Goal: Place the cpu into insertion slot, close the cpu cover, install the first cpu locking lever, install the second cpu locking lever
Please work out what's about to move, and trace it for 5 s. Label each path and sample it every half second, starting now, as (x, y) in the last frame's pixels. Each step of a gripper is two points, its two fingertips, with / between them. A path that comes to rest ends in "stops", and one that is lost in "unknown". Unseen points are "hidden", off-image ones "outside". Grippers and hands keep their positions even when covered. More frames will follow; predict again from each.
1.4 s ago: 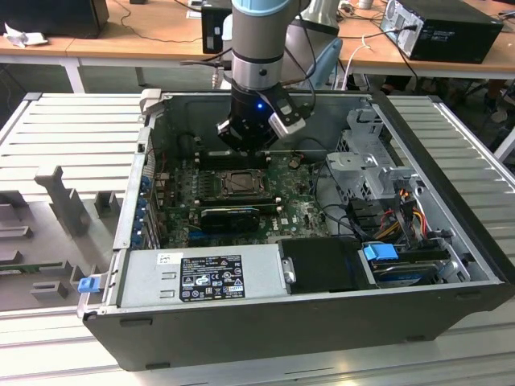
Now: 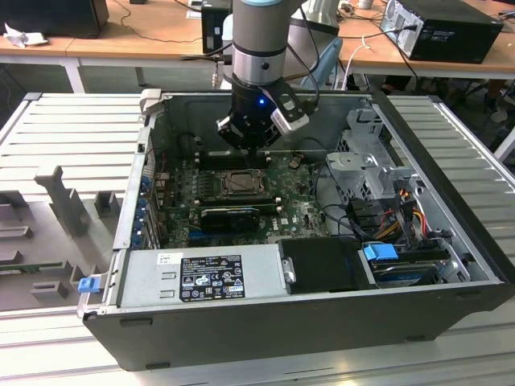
gripper: (250, 171)/(249, 171) (250, 173)/(250, 173) (250, 170)/(250, 170) (251, 168)/(251, 168) (252, 177)/(252, 177) (251, 181)/(250, 181) (250, 186)/(250, 186) (251, 191)/(250, 191) (251, 192)/(250, 192) (246, 195)/(245, 195) (235, 198)/(235, 198)

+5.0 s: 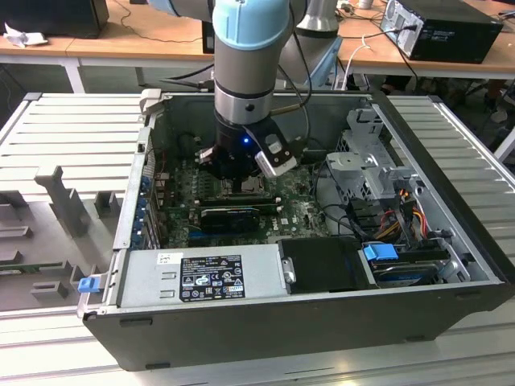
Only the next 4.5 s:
gripper: (235, 198)/(235, 198) (234, 202)/(233, 202) (230, 202)/(229, 202) (225, 202)/(224, 202) (221, 202)/(221, 202) stops

